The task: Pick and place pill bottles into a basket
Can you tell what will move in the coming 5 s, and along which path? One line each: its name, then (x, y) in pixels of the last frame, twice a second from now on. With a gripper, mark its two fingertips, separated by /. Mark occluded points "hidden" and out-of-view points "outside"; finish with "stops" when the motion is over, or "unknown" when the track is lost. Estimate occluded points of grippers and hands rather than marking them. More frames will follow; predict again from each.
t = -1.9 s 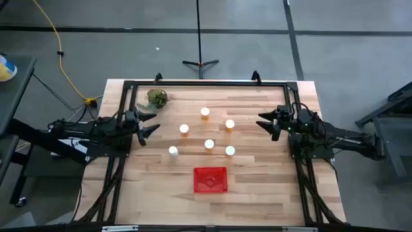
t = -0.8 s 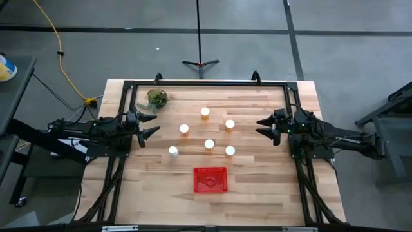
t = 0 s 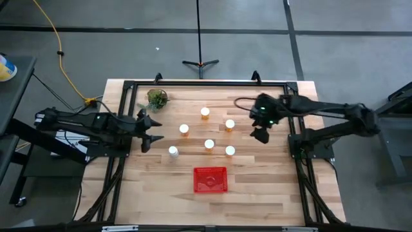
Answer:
robot's right gripper: (249, 136)/(250, 127) (238, 148)/(240, 140) (227, 148)/(229, 140) (224, 147)/(229, 138) (225, 155)/(231, 146) (226, 158)/(232, 149) (224, 157)/(231, 149) (224, 158)/(231, 150) (225, 158)/(231, 151) (226, 157)/(231, 152) (221, 160)/(226, 153)

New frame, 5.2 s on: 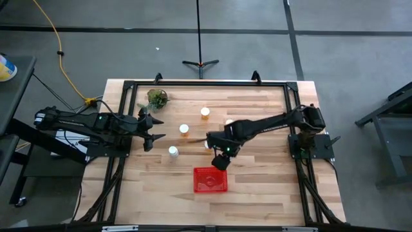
robot's right gripper: (222, 165)/(227, 159) (220, 178)/(225, 171) (218, 175)/(223, 168) (218, 178)/(223, 171) (217, 178)/(223, 171) (216, 181)/(222, 173) (217, 178)/(223, 171) (219, 169)/(225, 161) (218, 150)/(223, 143) (216, 143)/(221, 136) (211, 132)/(214, 126)

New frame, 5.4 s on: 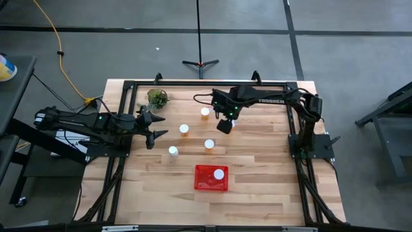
robot's left gripper: (165, 119)/(168, 131) (165, 119)/(168, 131) (165, 119)/(168, 131) (165, 120)/(168, 131) (165, 119)/(168, 131) (164, 118)/(168, 130) (164, 117)/(168, 129) (163, 115)/(168, 127) (164, 111)/(169, 123) stops
robot's right gripper: (224, 126)/(228, 118) (227, 127)/(232, 116) (226, 128)/(231, 118) (226, 130)/(232, 120) (227, 130)/(231, 123) (226, 136)/(229, 129) (217, 140)/(221, 132) (212, 158)/(216, 149) (207, 175)/(211, 167) stops

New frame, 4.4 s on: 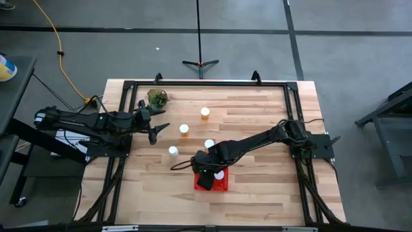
robot's right gripper: (205, 177)/(209, 169) (206, 176)/(210, 167) (207, 173)/(211, 167) (207, 168)/(212, 158) (206, 149)/(212, 139) (205, 144)/(211, 135) (207, 143)/(214, 134) (206, 149)/(215, 138) (202, 150)/(211, 140) (204, 153)/(211, 145) (207, 150)/(211, 145)

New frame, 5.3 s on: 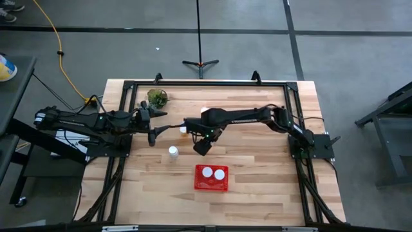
robot's right gripper: (206, 147)/(211, 140) (201, 158)/(206, 151) (205, 177)/(209, 169) (210, 189)/(214, 181) (208, 191)/(213, 184) (201, 186)/(208, 176) (202, 167)/(209, 156) (203, 128)/(209, 117) (208, 118)/(213, 106) (202, 113)/(208, 103) (200, 114)/(206, 104)

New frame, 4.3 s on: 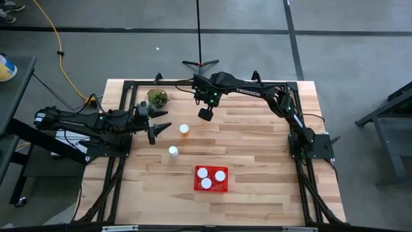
robot's right gripper: (204, 116)/(209, 105) (202, 114)/(208, 104) (200, 112)/(207, 102) (200, 117)/(207, 107) (200, 117)/(207, 107) (200, 119)/(207, 109) (201, 119)/(207, 110) (202, 119)/(205, 113) (200, 120)/(204, 115) (203, 127)/(207, 120) (208, 145)/(213, 137)

